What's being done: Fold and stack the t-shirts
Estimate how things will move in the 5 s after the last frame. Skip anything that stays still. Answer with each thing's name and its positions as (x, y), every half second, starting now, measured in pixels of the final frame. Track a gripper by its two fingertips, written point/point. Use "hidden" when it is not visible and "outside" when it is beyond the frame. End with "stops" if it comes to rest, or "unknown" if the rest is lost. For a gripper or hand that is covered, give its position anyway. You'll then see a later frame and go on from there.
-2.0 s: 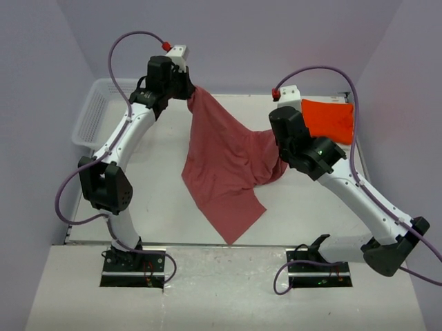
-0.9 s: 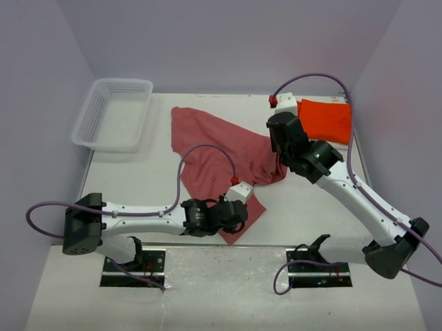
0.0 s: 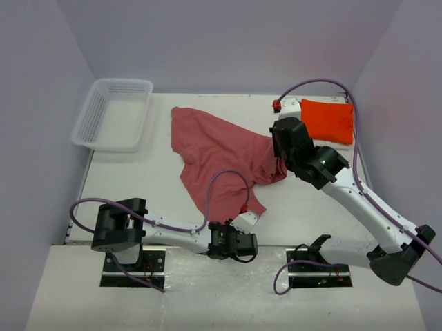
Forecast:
dusty red t-shirt: (224, 164) (224, 164) (224, 164) (225, 157) (232, 153) (235, 149) (231, 154) (213, 130) (202, 125) (201, 138) (213, 168)
robot's left gripper: (226, 239)/(232, 244) (228, 238)/(233, 242) (231, 238)/(231, 238) (222, 206)/(222, 206) (133, 98)/(133, 98) (147, 104)/(147, 104) (201, 108)/(201, 108) (123, 61)/(123, 61) (94, 43)/(94, 43) (28, 54)/(28, 54) (81, 21)/(81, 21)
robot's right gripper: (281, 138)/(281, 138) (281, 138)/(281, 138) (281, 139)/(281, 139) (281, 131)/(281, 131) (284, 88)/(284, 88) (300, 92)/(300, 92) (301, 93)/(301, 93) (309, 89)/(309, 89) (330, 81)/(330, 81) (397, 106)/(397, 106) (367, 94)/(367, 94)

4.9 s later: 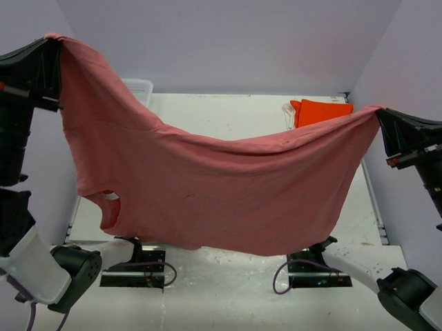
dusty red t-shirt: (210, 172) (222, 153) (216, 114) (207, 94) (196, 155) (213, 174) (221, 171) (223, 165) (228, 160) (229, 159) (229, 163)
robot's left gripper: (58, 33)/(58, 33) (154, 26)/(154, 26) (125, 13)/(125, 13) (60, 15)/(60, 15) (62, 30)/(62, 30) (161, 84)/(161, 84) (170, 86)/(170, 86) (176, 80)/(176, 80) (176, 80)/(176, 80) (171, 80)/(171, 80) (171, 100)/(171, 100)
robot's right gripper: (379, 104)/(379, 104) (312, 58)/(312, 58) (311, 51)/(311, 51) (364, 75)/(364, 75) (339, 100)/(339, 100) (285, 105)/(285, 105) (283, 103)/(283, 103) (300, 98)/(300, 98) (302, 89)/(302, 89) (303, 92)/(303, 92) (301, 107)/(301, 107)

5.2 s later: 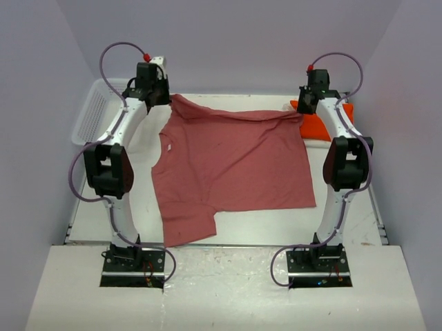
dusty red t-shirt: (229, 165) (229, 167) (229, 173) (229, 177) stops
robot's left gripper: (170, 99)/(170, 99) (171, 105)/(171, 105) (174, 121)/(174, 121) (166, 142)/(166, 142) (166, 149)/(166, 149) (166, 151)/(167, 151) (159, 152)/(170, 149) (176, 140)/(176, 140) (166, 129)/(169, 128) (157, 126)/(162, 124) (161, 128)/(166, 126)
robot's right gripper: (301, 111)/(301, 111) (300, 111)/(300, 111) (301, 122)/(301, 122) (303, 130)/(303, 130) (302, 136)/(302, 136) (302, 140)/(302, 140) (296, 138)/(313, 142) (293, 130)/(293, 130) (287, 126)/(289, 126) stops

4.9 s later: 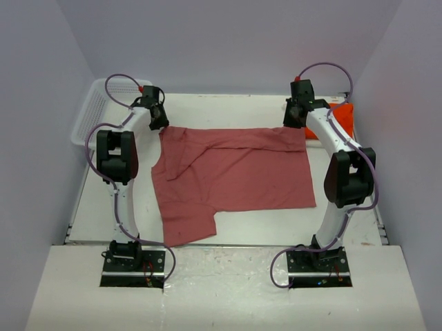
robot's left gripper: (160, 128)/(166, 126) (161, 128)/(167, 126) (162, 125)/(167, 123) (163, 128)/(168, 126) (165, 127)/(165, 127) (162, 123)/(162, 123) (159, 122)/(159, 122) (159, 123)/(159, 123) (156, 125)/(156, 125) stops
robot's right gripper: (288, 125)/(290, 126) (287, 126)/(289, 127) (287, 126)/(289, 127) (287, 126)/(289, 127) (294, 127)/(296, 128) (300, 126)/(304, 127) (299, 123)/(306, 124) (297, 126)/(300, 126) (300, 123)/(300, 123) (302, 123)/(302, 123) (305, 121)/(305, 121)

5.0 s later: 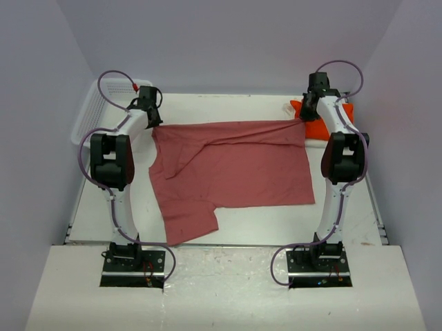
robot's left gripper: (153, 125)/(153, 125) (151, 125)/(151, 125) (154, 123)/(162, 122) (180, 124)/(187, 123) (186, 141)/(192, 140) stops
robot's right gripper: (305, 121)/(305, 121) (304, 122)/(305, 123) (305, 121)/(312, 123) (298, 113)/(308, 115) (292, 117)/(302, 119) (290, 117)/(301, 118) stops

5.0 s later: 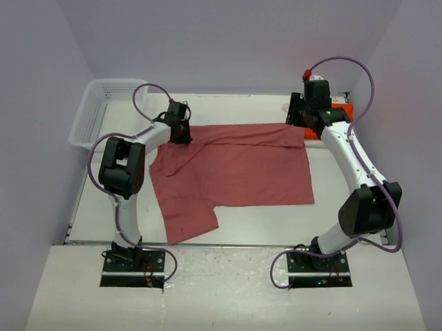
robot's left gripper: (187, 142)/(189, 142) (189, 142)/(189, 142) (201, 161)/(201, 161) (210, 179)/(219, 180) (213, 157)/(213, 157) (182, 142)/(182, 142) (176, 148)/(176, 148) (169, 136)/(169, 136) (167, 133)/(167, 133) (172, 120)/(179, 118) (188, 157)/(196, 157)
robot's right gripper: (288, 119)/(298, 120) (287, 119)/(298, 120) (285, 119)/(295, 120) (282, 120)/(293, 121) (281, 122)/(291, 123) (280, 122)/(290, 123) (280, 122)/(290, 123) (279, 122)/(289, 123) (280, 126)/(290, 128) (287, 153)/(302, 157) (290, 191)/(302, 199)

